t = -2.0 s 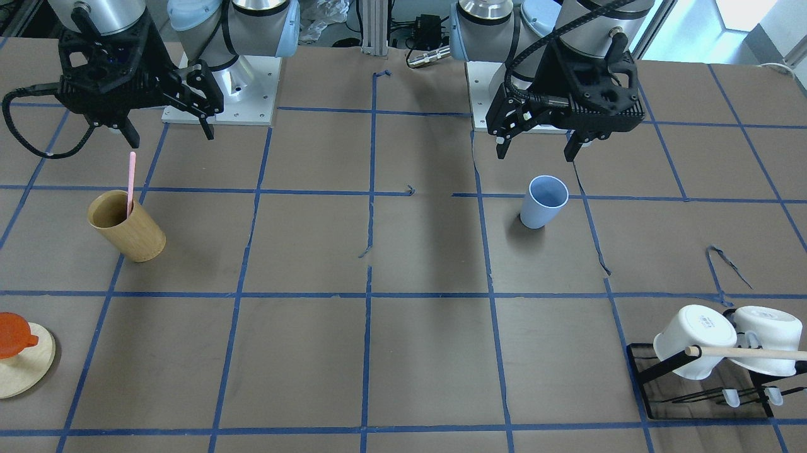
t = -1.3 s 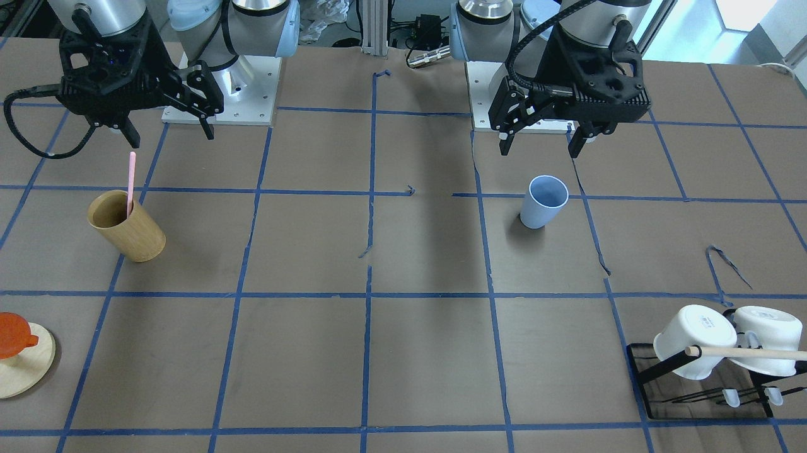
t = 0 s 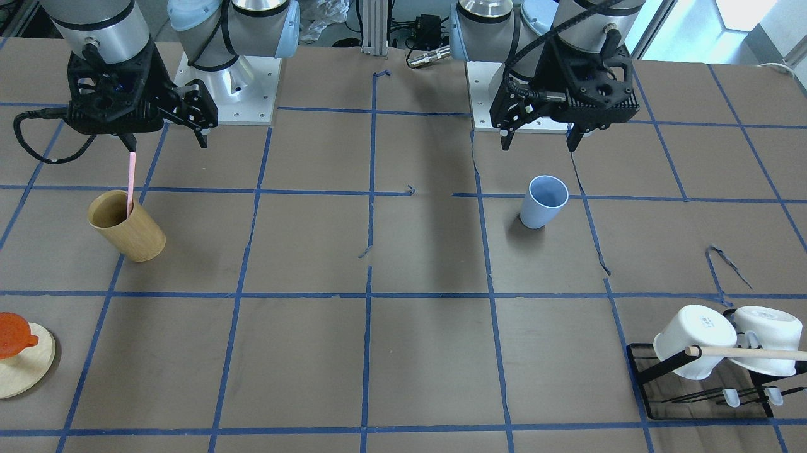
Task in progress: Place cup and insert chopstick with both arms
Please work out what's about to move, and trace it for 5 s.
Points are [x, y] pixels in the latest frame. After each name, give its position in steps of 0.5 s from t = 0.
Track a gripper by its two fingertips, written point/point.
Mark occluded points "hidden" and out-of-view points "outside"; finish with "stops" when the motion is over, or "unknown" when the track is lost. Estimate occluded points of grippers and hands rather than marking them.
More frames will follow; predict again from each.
light blue cup: [543, 201] [543, 201] [543, 201] [544, 207] [545, 215] [477, 240] [405, 268] [378, 279] [374, 281] stops
pink chopstick: [130, 203] [130, 203] [130, 203] [130, 203] [130, 203] [128, 205] [124, 205] [104, 190] [127, 179] [153, 168] [233, 187]
robot's left gripper: [560, 160]/[504, 160] [549, 190]/[503, 190] [542, 195]/[500, 196] [534, 199]/[515, 199] [529, 209]/[527, 209] [471, 229]/[469, 229] [389, 257]/[386, 258] [360, 273]/[357, 273] [366, 280]/[340, 280] [416, 244]/[361, 243] [504, 159]/[447, 161]
robot's right gripper: [202, 144]/[138, 147] [199, 147]/[135, 149] [172, 159]/[116, 152] [159, 169]/[109, 156] [160, 177]/[118, 165] [145, 172]/[134, 169] [135, 165]/[129, 164] [106, 139]/[100, 137] [111, 108]/[105, 107] [154, 113]/[148, 112] [251, 147]/[245, 146]

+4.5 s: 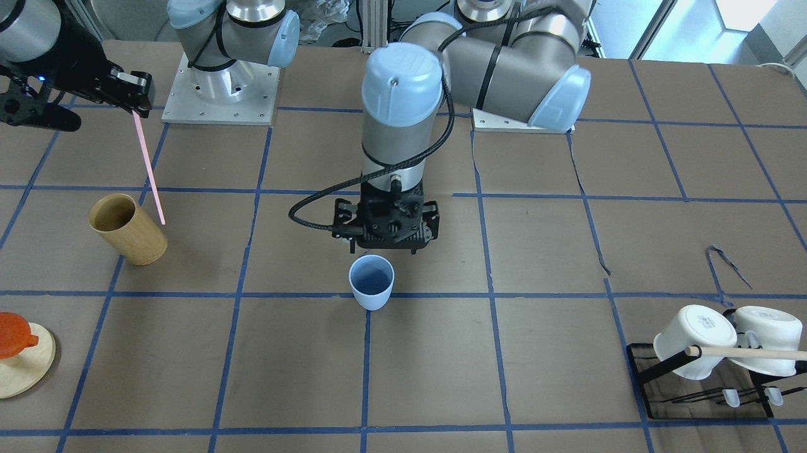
pink chopstick: [149, 167] [228, 186] [308, 204] [360, 222] [370, 239] [379, 254] stops
robot's left gripper: [412, 248]/[358, 247] [500, 162]/[443, 163] [562, 151]/[503, 144] [570, 160]/[510, 153] [571, 164]/[510, 157] stops
robot's right gripper: [151, 112]/[145, 112] [244, 145]/[238, 144] [343, 169]/[338, 168] [369, 165]/[364, 164] [374, 182]/[369, 181] [381, 194]/[365, 191] [385, 209]/[339, 202] [315, 191]/[252, 194] [233, 141]/[162, 144] [210, 136]/[138, 139] [214, 146]/[143, 152]

